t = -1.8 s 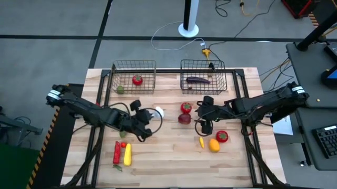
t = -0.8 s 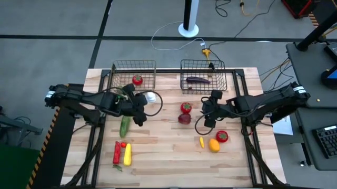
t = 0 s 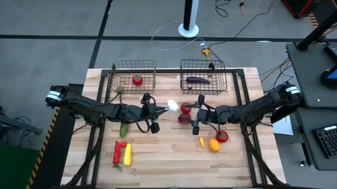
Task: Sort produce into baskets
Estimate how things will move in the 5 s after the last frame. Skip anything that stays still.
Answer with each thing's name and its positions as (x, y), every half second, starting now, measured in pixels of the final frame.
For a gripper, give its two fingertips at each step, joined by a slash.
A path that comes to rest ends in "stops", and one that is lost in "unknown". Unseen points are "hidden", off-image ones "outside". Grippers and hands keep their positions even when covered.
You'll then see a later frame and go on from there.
white garlic bulb: (172, 106) (172, 106) (173, 108) (172, 108) (172, 108) hidden hidden hidden hidden (210, 90) hidden
robot's left gripper: (168, 109)/(168, 109) (168, 110)/(168, 110) (168, 112)/(168, 112) (168, 113)/(168, 113) (168, 112)/(168, 113) (166, 108)/(168, 113) (161, 109)/(164, 116) (161, 110)/(164, 117) (160, 112)/(163, 118) (158, 120)/(160, 126) (133, 134)/(135, 141)
robot's right gripper: (179, 115)/(181, 107) (174, 115)/(176, 103) (172, 113)/(175, 101) (172, 112)/(174, 104) (172, 111)/(174, 105) (174, 107)/(176, 101) (200, 77)/(204, 74) (208, 79)/(212, 77) (206, 80)/(212, 76) (201, 80)/(207, 76) (190, 91)/(194, 85)

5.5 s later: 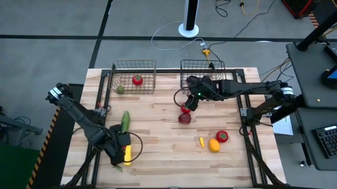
small red cherry tomato: hidden (123, 144) (123, 144) hidden hidden (143, 140) (158, 140) (160, 133) (158, 126) (156, 110) (153, 88)
robot's left gripper: (124, 142)/(125, 150) (122, 142)/(122, 149) (123, 142)/(123, 149) (124, 144)/(124, 149) (124, 145)/(124, 149) (140, 138)/(141, 143) (162, 138)/(162, 143) (163, 130)/(163, 135) (161, 124)/(161, 129) (161, 112)/(162, 116) (155, 85)/(157, 89)
robot's right gripper: (188, 95)/(192, 89) (188, 95)/(192, 89) (187, 95)/(191, 89) (187, 95)/(191, 89) (188, 97)/(192, 91) (182, 103)/(185, 96) (174, 118)/(175, 110) (175, 124)/(176, 115) (175, 126)/(177, 117) (184, 112)/(187, 103) (189, 91)/(193, 85)

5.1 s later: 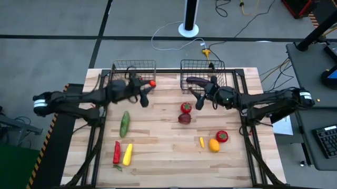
small red cherry tomato: (152, 83) (143, 76) hidden hidden hidden hidden hidden hidden (130, 78) stops
robot's left gripper: (154, 81)/(155, 85) (143, 75)/(144, 78) (129, 74)/(132, 76) (127, 75)/(129, 78) (126, 75)/(130, 79) (131, 74)/(135, 78) (151, 89)/(153, 96) (172, 110)/(172, 118) (183, 117)/(183, 124) (183, 115)/(184, 122) (183, 114)/(184, 124)
robot's right gripper: (189, 89)/(193, 83) (189, 89)/(192, 83) (189, 91)/(193, 85) (190, 92)/(193, 86) (189, 93)/(192, 87) (188, 95)/(191, 89) (191, 108)/(192, 101) (204, 118)/(206, 111) stops

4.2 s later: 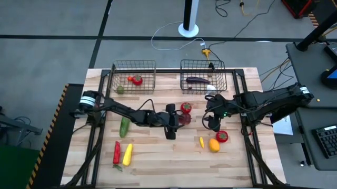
red onion: (184, 119) (184, 119) (184, 119) (185, 120) (185, 120) (180, 116) (175, 112) (165, 110) (166, 114) (167, 115) (170, 116)
robot's left gripper: (184, 117)/(184, 124) (183, 115)/(184, 122) (183, 114)/(184, 125) (184, 115)/(184, 126) (184, 117)/(184, 125) (185, 118)/(186, 126) (172, 109)/(173, 118) (165, 109)/(165, 118) (165, 111)/(165, 121) (166, 112)/(165, 122) (171, 114)/(170, 124)
robot's right gripper: (204, 119)/(205, 112) (203, 119)/(205, 112) (203, 118)/(205, 111) (203, 118)/(205, 111) (203, 117)/(205, 110) (199, 119)/(200, 112) (189, 119)/(189, 111) (180, 121)/(181, 112) (176, 122)/(177, 113) (175, 123)/(176, 109) (172, 125)/(172, 109)

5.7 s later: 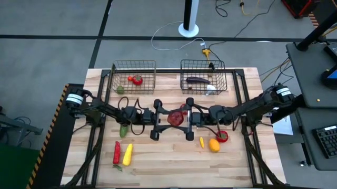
red onion: (175, 118) (181, 114) (183, 113) (183, 114) (183, 114) (183, 114) (183, 114) (184, 114) (184, 115) (182, 113) (180, 110)
robot's left gripper: (174, 114)/(174, 124) (174, 111)/(174, 124) (170, 109)/(171, 122) (179, 110)/(179, 124) (183, 107)/(184, 120) (184, 108)/(185, 121) (184, 109)/(185, 121) (184, 112)/(185, 118) (184, 115)/(184, 115) (184, 116)/(184, 116) (183, 111)/(183, 111)
robot's right gripper: (170, 125)/(171, 112) (173, 120)/(174, 108) (182, 119)/(183, 108) stops

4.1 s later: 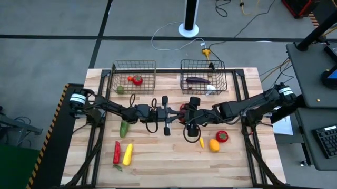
red onion: (184, 115) (182, 112) (179, 109) (171, 101) (158, 88) (146, 76) (145, 77) (147, 79) (148, 80) stops
robot's left gripper: (184, 115)/(184, 115) (184, 116)/(184, 116) (182, 110)/(182, 110) (169, 93)/(169, 93) (146, 72)/(146, 72) (148, 71)/(148, 71) (146, 69)/(146, 69) (148, 68)/(148, 68) (148, 68)/(149, 69) (148, 68)/(151, 70) (154, 82)/(156, 86)
robot's right gripper: (180, 121)/(181, 110) (179, 121)/(180, 109) (180, 119)/(182, 107) (181, 118)/(182, 106) (181, 118)/(182, 106) (181, 118)/(182, 107) (181, 118)/(182, 107) (181, 118)/(182, 107) (181, 119)/(182, 106) (182, 118)/(184, 107) (186, 118)/(188, 108)

